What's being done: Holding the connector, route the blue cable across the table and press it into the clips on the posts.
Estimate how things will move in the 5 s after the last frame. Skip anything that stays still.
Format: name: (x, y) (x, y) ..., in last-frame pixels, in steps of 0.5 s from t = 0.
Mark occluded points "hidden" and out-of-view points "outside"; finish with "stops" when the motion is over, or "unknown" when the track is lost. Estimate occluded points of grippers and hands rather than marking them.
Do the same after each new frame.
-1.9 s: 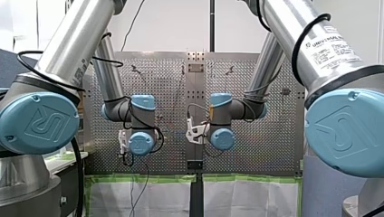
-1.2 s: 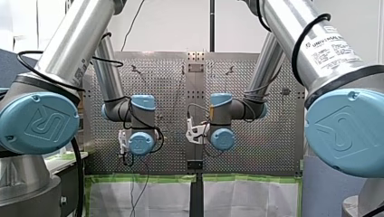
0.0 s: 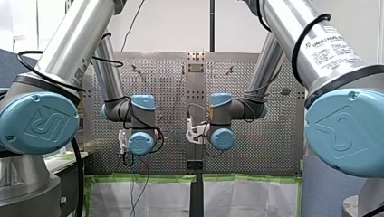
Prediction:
blue cable with connector: (147, 167) (146, 168) (146, 169) (146, 170) (146, 170) (143, 168) (139, 163) (136, 155) (132, 146) (122, 133) (120, 130)
robot's left gripper: (156, 131) (156, 131) (156, 135) (156, 136) (156, 136) (156, 135) (143, 132) (139, 113) (135, 96) (130, 78) (125, 77)
robot's right gripper: (205, 129) (205, 129) (205, 135) (206, 152) (206, 152) (207, 151) (205, 136) (195, 112) (186, 84) (178, 84) (172, 77)

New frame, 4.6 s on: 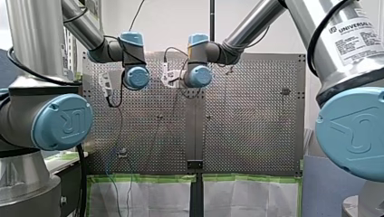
blue cable with connector: (120, 131) (120, 129) (119, 128) (118, 127) (114, 124) (109, 122) (110, 123) (113, 124) (115, 124) stops
robot's left gripper: (128, 75) (124, 78) (123, 73) (124, 68) (122, 69) (115, 69) (119, 69) (122, 72) (121, 72) (118, 74) (118, 70)
robot's right gripper: (176, 83) (172, 78) (171, 76) (166, 73) (164, 64) (161, 60) (160, 68) (162, 68) (165, 65) (165, 65) (168, 66)

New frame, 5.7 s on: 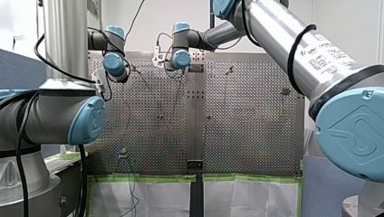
blue cable with connector: (127, 125) (126, 124) (126, 123) (127, 123) (127, 123) (126, 123) (124, 126) (123, 130) (123, 134) (123, 138) (123, 142)
robot's left gripper: (123, 76) (131, 67) (138, 63) (144, 66) (148, 65) (147, 66) (142, 75) (140, 87) (141, 104) (143, 115) (145, 119)
robot's right gripper: (168, 66) (168, 66) (169, 66) (168, 66) (169, 66) (168, 66) (169, 72) (169, 84) (170, 101) (172, 110) (177, 115)

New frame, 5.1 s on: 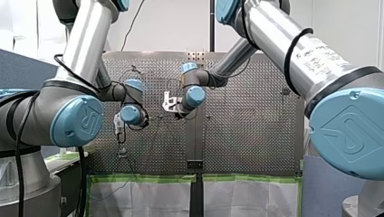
blue cable with connector: (123, 143) (120, 140) (118, 138) (117, 135) (115, 132) (114, 130) (116, 128) (118, 126) (117, 125) stops
robot's left gripper: (146, 120) (148, 117) (148, 113) (146, 110) (143, 118) (144, 124) (145, 116) (155, 114) (169, 115) (174, 115) (177, 116)
robot's right gripper: (177, 115) (181, 119) (186, 116) (189, 113) (191, 113) (192, 114) (192, 115) stops

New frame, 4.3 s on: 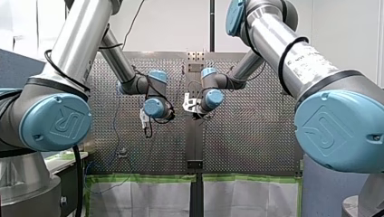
blue cable with connector: (118, 123) (118, 123) (118, 122) (118, 122) (118, 122) (118, 117) (121, 114) (128, 111) (134, 109) (138, 108) (142, 108)
robot's left gripper: (172, 112) (175, 115) (176, 118) (179, 114) (178, 115) (176, 112) (177, 95) (175, 78) (171, 70) stops
robot's right gripper: (195, 115) (195, 115) (195, 115) (195, 115) (195, 115) (196, 100) (198, 94) (198, 74) (198, 67) (198, 68) (203, 68)

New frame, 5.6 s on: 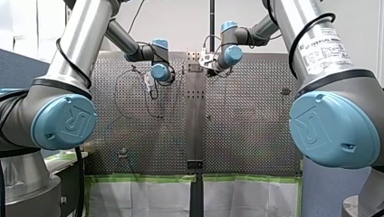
robot's left gripper: (172, 76) (171, 77) (171, 76) (171, 71) (173, 64) (181, 61) (190, 54) (195, 61) (201, 65) (200, 66) (202, 69)
robot's right gripper: (209, 72) (211, 72) (214, 69) stops

